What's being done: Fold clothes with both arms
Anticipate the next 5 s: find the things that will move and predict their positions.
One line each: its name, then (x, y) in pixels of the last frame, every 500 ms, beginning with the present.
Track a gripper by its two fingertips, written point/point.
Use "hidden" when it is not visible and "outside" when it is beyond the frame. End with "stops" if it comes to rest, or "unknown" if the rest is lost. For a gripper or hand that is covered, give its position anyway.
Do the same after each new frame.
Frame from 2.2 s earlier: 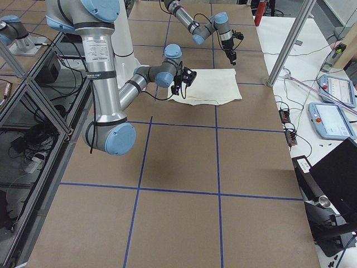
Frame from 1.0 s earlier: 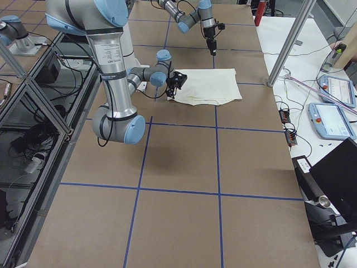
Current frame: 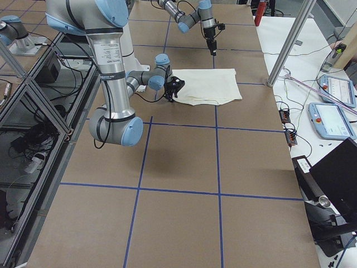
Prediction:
robot's left gripper: (212, 55)/(214, 56) (212, 55)/(214, 56) (211, 54)/(213, 55) (203, 57)/(205, 57) (202, 57)/(204, 57) (202, 57)/(204, 57) (202, 57)/(204, 57) (202, 56)/(204, 57) (201, 56)/(204, 57) (200, 57)/(202, 57) (183, 63)/(186, 64)
robot's right gripper: (176, 98)/(172, 102) (174, 98)/(174, 98) (173, 96)/(173, 96) (171, 96)/(171, 96) (176, 95)/(173, 99) (176, 93)/(171, 100) (175, 95)/(169, 101) (174, 96)/(169, 101) (171, 98)/(171, 99) (171, 95)/(171, 95) (170, 93)/(170, 94)

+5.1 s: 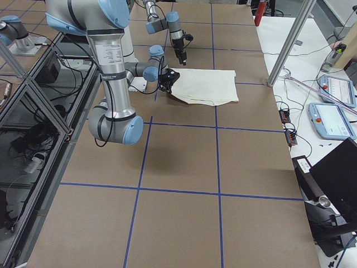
cream cloth garment: (203, 86) (203, 86) (203, 86) (203, 85) (203, 85) (206, 84) (208, 83) (211, 83) (213, 85) (215, 86) (216, 86)
robot's left gripper: (181, 64)/(184, 66) (171, 68)/(174, 70) (168, 68)/(171, 71) (167, 69)/(168, 71) (166, 64)/(166, 64) (168, 56)/(168, 56) (192, 51)/(193, 51) (208, 57)/(208, 58) (215, 63)/(216, 63) (224, 61)/(225, 62) (219, 59)/(220, 59)
robot's right gripper: (170, 93)/(170, 93) (170, 93)/(170, 93) (170, 93)/(170, 93) (170, 93)/(170, 93) (170, 90)/(170, 91) (173, 83)/(172, 83) (197, 79)/(196, 79) (215, 82)/(214, 82) (222, 89)/(221, 89) (225, 93)/(225, 94) (226, 94)/(226, 94)

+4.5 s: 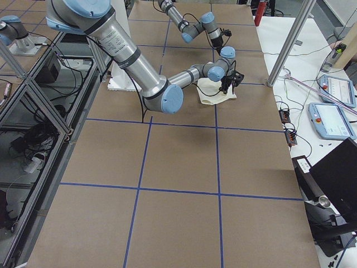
robot's left gripper: (224, 61)/(225, 62) (219, 59)/(219, 59) (208, 67)/(208, 67) (205, 70)/(205, 70) (199, 72)/(199, 72) (195, 72)/(195, 72) (190, 70)/(190, 70) (195, 64)/(195, 64) (204, 67)/(204, 67) (207, 71)/(207, 71) (206, 71)/(206, 71)
robot's right gripper: (225, 93)/(225, 94) (227, 94)/(226, 94) (227, 94)/(227, 94) (227, 94)/(227, 94) (227, 94)/(227, 94) (227, 96)/(227, 96) (228, 97)/(227, 97) (234, 95)/(231, 98) (239, 91)/(233, 100) stops

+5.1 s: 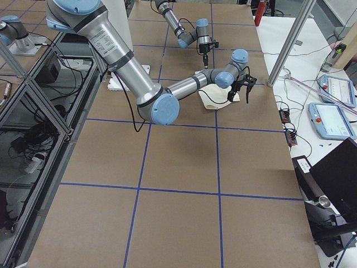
robot's left gripper: (206, 71)/(206, 71) (204, 70)/(204, 70) (210, 56)/(210, 56) (215, 31)/(215, 31) (218, 5)/(218, 5) outside outside stops
robot's right gripper: (237, 91)/(231, 101) (237, 94)/(230, 104) (236, 98)/(229, 109) (225, 115)/(221, 129) (219, 138)/(217, 154) (209, 155)/(209, 173) (203, 159)/(203, 178) (203, 158)/(204, 176) (203, 160)/(204, 179) (201, 161)/(202, 180) (197, 165)/(197, 183)

